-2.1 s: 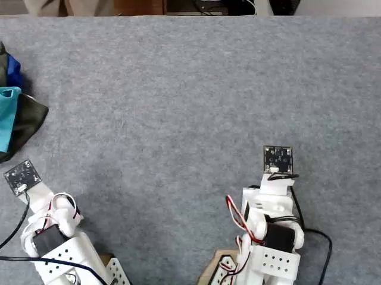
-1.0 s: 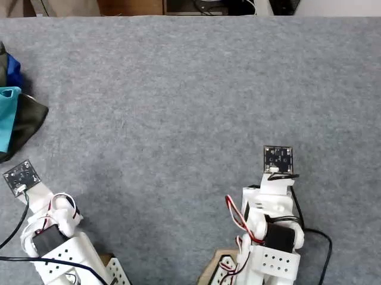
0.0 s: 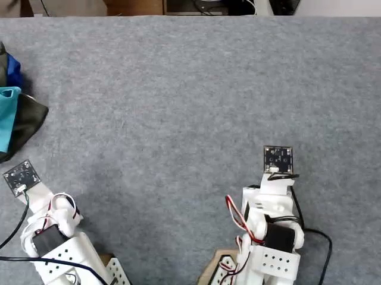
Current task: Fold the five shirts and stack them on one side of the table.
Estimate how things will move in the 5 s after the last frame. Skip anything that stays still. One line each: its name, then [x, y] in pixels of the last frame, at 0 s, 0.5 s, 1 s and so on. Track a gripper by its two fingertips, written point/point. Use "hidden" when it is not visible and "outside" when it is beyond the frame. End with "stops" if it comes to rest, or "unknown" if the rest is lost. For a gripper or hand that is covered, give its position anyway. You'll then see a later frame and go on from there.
teal shirt: [7, 115] [7, 115] [7, 115] [7, 115] [7, 115] [7, 115] [7, 115] [7, 117] [8, 118] [8, 120] [37, 115]
left gripper: [40, 210]/[48, 204] [37, 208]/[45, 202] [26, 200]/[33, 194] [0, 180]/[5, 176] outside outside outside outside outside outside outside
right gripper: [252, 186]/[260, 187] [251, 186]/[258, 187] [247, 185]/[254, 186] [236, 182]/[243, 181] [235, 165]/[244, 164] [225, 151]/[239, 149] [215, 137]/[235, 133] [208, 133]/[230, 129] [201, 132]/[224, 128] [195, 131]/[219, 126] [217, 134]/[240, 132]

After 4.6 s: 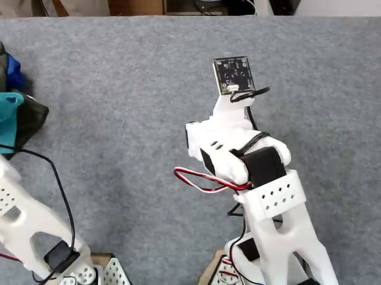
teal shirt: [8, 121] [45, 114] [85, 115] [123, 151] [126, 158] [128, 165] [129, 166] [129, 166] [128, 166] [127, 161] [132, 151]
left gripper: outside outside [76, 83]/[84, 78] [130, 130]/[141, 125] [100, 137]/[120, 130] [70, 145]/[99, 136] [41, 162]/[71, 150] [42, 163]/[67, 149] [45, 157]/[64, 143] [26, 147]/[38, 135] [13, 144]/[25, 131]
right gripper: [193, 131]/[218, 126] [223, 135]/[245, 133] [252, 144]/[273, 143] [275, 167]/[294, 162] [282, 178]/[300, 169] [289, 188]/[306, 176] [223, 178]/[238, 163] [185, 184]/[199, 169] [170, 189]/[181, 179] [176, 165]/[183, 160] [191, 126]/[201, 119]

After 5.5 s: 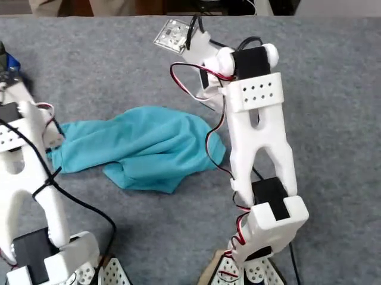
teal shirt: [143, 148] [143, 148] [143, 148] [136, 147] [124, 144] [116, 145] [116, 151] [117, 157] [118, 120] [129, 166] [136, 185]
left gripper: [46, 159]/[64, 142] [55, 159]/[69, 146] [63, 160]/[74, 150] [54, 150]/[63, 142] [33, 133]/[41, 126] [24, 131]/[31, 125] [35, 153]/[41, 147] [46, 174]/[52, 168] [37, 152]/[44, 146] [60, 180]/[67, 176] [60, 186]/[73, 180]
right gripper: [212, 113]/[229, 101] [210, 120]/[227, 109] [209, 128]/[225, 117] [206, 129]/[221, 119] [201, 125]/[214, 117] [193, 123]/[205, 116] [182, 121]/[191, 116] [170, 119]/[177, 116] [179, 76]/[187, 71] [178, 138]/[185, 132] [179, 154]/[189, 145]

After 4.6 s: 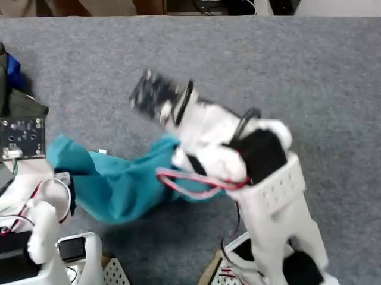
teal shirt: [131, 180] [137, 186] [144, 192] [149, 197] [149, 198] [149, 199] [150, 198] [151, 196] stops
left gripper: [65, 187]/[73, 184] [59, 186]/[73, 180] [53, 184]/[73, 175] [50, 185]/[75, 174] [62, 193]/[86, 186] [75, 201]/[96, 197] [79, 203]/[99, 200] [77, 199]/[97, 196] [76, 195]/[96, 192] [79, 210]/[99, 207] [71, 214]/[91, 209]
right gripper: [177, 156]/[185, 150] [179, 153]/[191, 144] [180, 151]/[196, 138] [182, 149]/[201, 135] [186, 152]/[201, 142] [190, 155]/[202, 149] [197, 142]/[209, 136] [206, 118]/[221, 112] [214, 94]/[232, 87] [185, 129]/[203, 123] [182, 142]/[190, 138]

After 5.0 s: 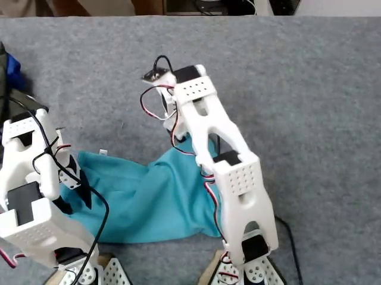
teal shirt: [152, 194] [161, 179] [166, 174] [161, 181] [157, 186] [157, 188] [157, 188] [157, 188] [157, 188] [157, 191] [159, 192]
left gripper: [71, 214]/[91, 209] [70, 210]/[90, 205] [69, 208]/[89, 202] [69, 208]/[89, 202] [69, 208]/[89, 202] [72, 206]/[92, 202] [78, 204]/[98, 202] [78, 204]/[98, 202] [76, 209]/[96, 207] [73, 211]/[93, 208] [72, 212]/[92, 208]
right gripper: [182, 142]/[190, 138] [203, 111]/[211, 108] [216, 109]/[224, 105] [219, 156]/[226, 152] [226, 199]/[232, 193] [232, 204]/[240, 192] [227, 177]/[241, 161] [221, 172]/[237, 160] [217, 182]/[227, 175] [224, 189]/[232, 183] [234, 212]/[240, 204]

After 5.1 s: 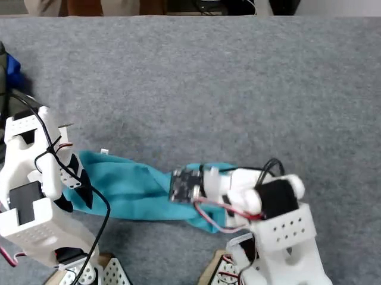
left gripper: [72, 212]/[92, 208] [79, 175]/[105, 173] [97, 172]/[121, 170] [101, 173]/[126, 167] [92, 176]/[103, 174] [75, 191]/[81, 190] [87, 215]/[93, 216] [81, 195]/[115, 199] [89, 186]/[123, 184] [89, 186]/[117, 182] [90, 186]/[100, 189]
right gripper: [236, 218]/[241, 209] [229, 214]/[226, 175] [240, 212]/[248, 185] [247, 211]/[261, 192] stops

